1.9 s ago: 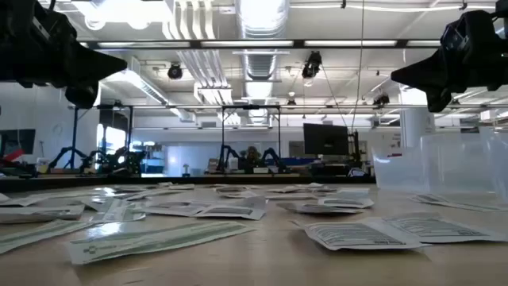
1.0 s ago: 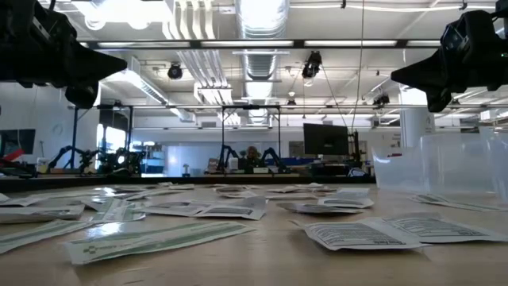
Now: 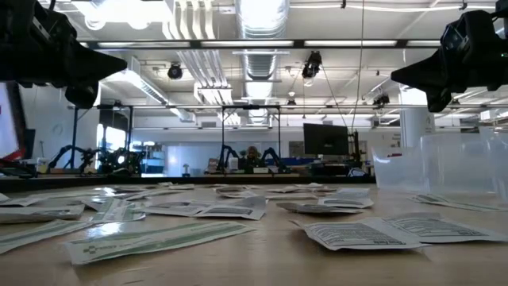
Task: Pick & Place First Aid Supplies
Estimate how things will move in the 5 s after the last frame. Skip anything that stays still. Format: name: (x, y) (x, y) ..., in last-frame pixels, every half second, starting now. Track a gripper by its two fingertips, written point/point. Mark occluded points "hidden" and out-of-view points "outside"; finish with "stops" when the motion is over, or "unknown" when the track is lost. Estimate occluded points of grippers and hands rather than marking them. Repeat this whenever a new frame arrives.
robot's left gripper: (126, 75)/(126, 75) (126, 75)/(126, 75) (127, 75)/(127, 75) (128, 76)/(127, 75) (131, 82)/(130, 75) (131, 65)/(131, 59) (137, 67)/(139, 61) (129, 81)/(135, 76) (114, 83)/(122, 76) (104, 109)/(115, 102) (87, 120)/(99, 114)

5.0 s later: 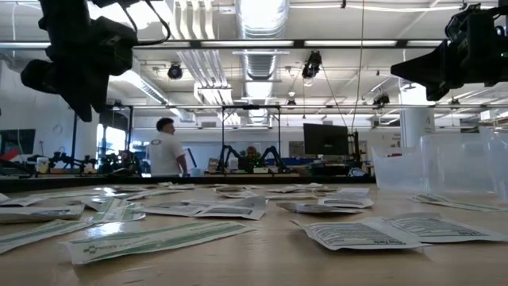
small white barcode packet: (2, 198) (2, 198) (2, 198) (2, 198) (2, 198) (2, 198) (2, 199) (14, 197) (60, 181) (91, 144) (152, 102)
robot's left gripper: (87, 120)/(99, 114) (38, 130)/(54, 125) outside/(15, 154) outside outside outside outside/(0, 203) (2, 202)/(2, 202) (50, 173)/(50, 173) (88, 131)/(88, 131) (147, 89)/(147, 89)
robot's right gripper: (390, 72)/(390, 72) (390, 67)/(390, 67) (390, 66)/(390, 66) (390, 66)/(390, 66) (390, 66)/(390, 66) (390, 66)/(390, 66) (390, 66)/(390, 66) (390, 66)/(390, 66) (391, 53)/(391, 53) (402, 19)/(402, 19) (405, 10)/(405, 10)

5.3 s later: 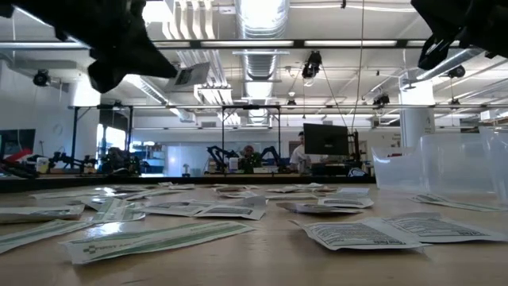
small white barcode packet: (189, 77) (217, 72) (231, 64) (234, 59) (235, 58) (235, 58) (236, 57) (244, 64) (273, 71) (324, 72) (365, 87)
robot's left gripper: (180, 74)/(180, 74) (211, 67)/(211, 67) (219, 66)/(219, 66) (222, 61)/(222, 61) (224, 59)/(224, 59) (224, 60)/(224, 60) (224, 56)/(224, 56) (225, 55)/(225, 55) (223, 60)/(224, 59) (219, 69)/(223, 63) (219, 70)/(223, 64)
robot's right gripper: (410, 2)/(410, 2) outside (330, 10)/(330, 10) (301, 33)/(301, 39) (273, 62)/(273, 66) (251, 43)/(254, 51) (246, 44)/(249, 49) (250, 54)/(250, 54) (283, 67)/(283, 67) (337, 62)/(337, 62) (376, 78)/(376, 78)

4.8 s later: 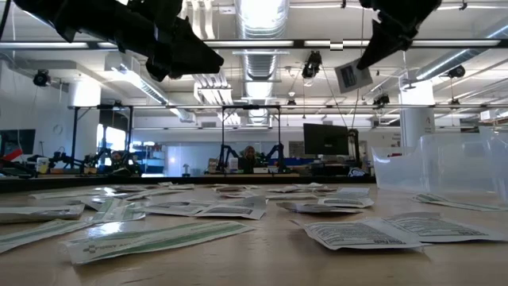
small white barcode packet: (353, 75) (383, 104) (413, 132) (431, 153) (433, 164) hidden hidden hidden hidden hidden hidden
robot's left gripper: (219, 70)/(223, 64) (219, 70)/(223, 64) (221, 62)/(226, 56) (221, 63)/(226, 57) (219, 70)/(223, 64) (212, 83)/(217, 78) (195, 75)/(201, 71) (169, 68)/(174, 64) (140, 92)/(146, 84) (120, 119)/(129, 101) (116, 148)/(130, 130)
robot's right gripper: (361, 70)/(361, 70) (398, 95)/(398, 95) (422, 120)/(422, 120) (435, 147)/(435, 147) (433, 153)/(433, 153) (433, 148)/(435, 146) (415, 110)/(418, 110) (404, 91)/(406, 94) (377, 72)/(379, 74) (353, 41)/(356, 43) (356, 52)/(359, 53)

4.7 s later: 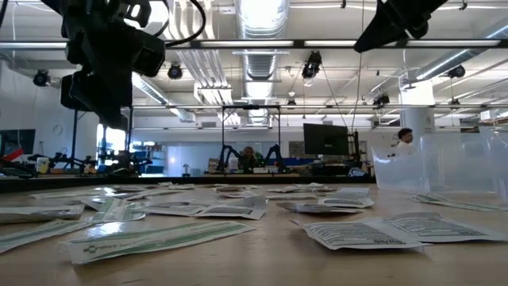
robot's left gripper: (116, 128)/(127, 109) (111, 160)/(125, 143) (114, 184)/(129, 169) (112, 196)/(127, 183) (110, 198)/(125, 185) (108, 198)/(122, 185) (107, 203)/(122, 190) (105, 209)/(119, 197) (116, 206)/(121, 202) (128, 201)/(128, 200) (131, 190)/(131, 190)

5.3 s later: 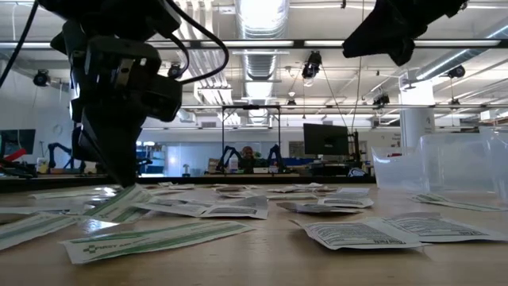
green-striped wrapped bandage: (119, 204) (118, 207) (117, 209) (116, 211) (116, 211) (115, 209) (115, 210) (107, 211) (105, 205) (146, 168) (199, 122)
robot's left gripper: (129, 186)/(129, 186) (129, 187)/(129, 187) (122, 200)/(128, 192) (125, 194)/(132, 182) (133, 189)/(139, 177) (131, 205)/(138, 193) (125, 209)/(132, 197) (135, 207)/(137, 204) (129, 193)/(129, 193) (149, 131)/(149, 131) (195, 89)/(195, 89)
robot's right gripper: (344, 48)/(344, 54) (345, 50)/(344, 55) (344, 46)/(343, 52) (344, 47)/(343, 52) (344, 47)/(343, 52) (344, 48)/(344, 52) (344, 48)/(344, 52) (344, 48)/(344, 52) (344, 48)/(344, 52) (345, 48)/(344, 52) (338, 59)/(338, 63)

